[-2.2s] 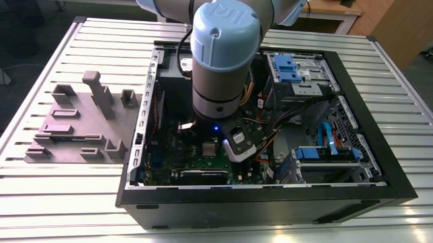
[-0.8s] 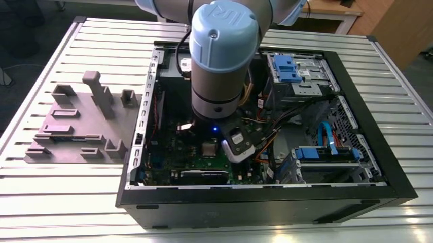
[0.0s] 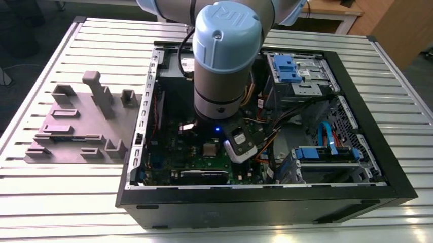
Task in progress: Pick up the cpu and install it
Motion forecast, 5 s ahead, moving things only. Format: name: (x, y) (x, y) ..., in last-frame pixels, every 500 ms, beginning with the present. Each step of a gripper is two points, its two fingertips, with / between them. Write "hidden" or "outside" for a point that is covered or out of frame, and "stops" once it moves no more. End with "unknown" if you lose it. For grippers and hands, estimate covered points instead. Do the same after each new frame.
gripper: (221, 151)/(204, 151) (221, 150)/(204, 151) (221, 149)/(204, 150) (220, 147)/(204, 147) (216, 146)/(208, 146) (212, 146)/(212, 146) stops

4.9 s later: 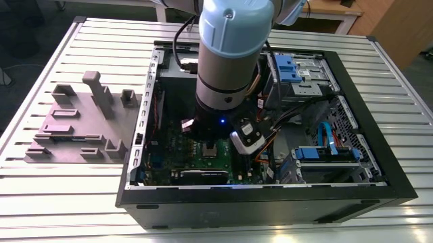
gripper: (212, 146)/(211, 146) (212, 145)/(212, 145) (212, 143)/(212, 143) (212, 143)/(212, 143) (211, 144)/(211, 144) (211, 144)/(211, 144) (211, 144)/(211, 144) (212, 145)/(212, 145) (214, 144)/(214, 144) (216, 142)/(216, 142) (218, 140)/(217, 140)

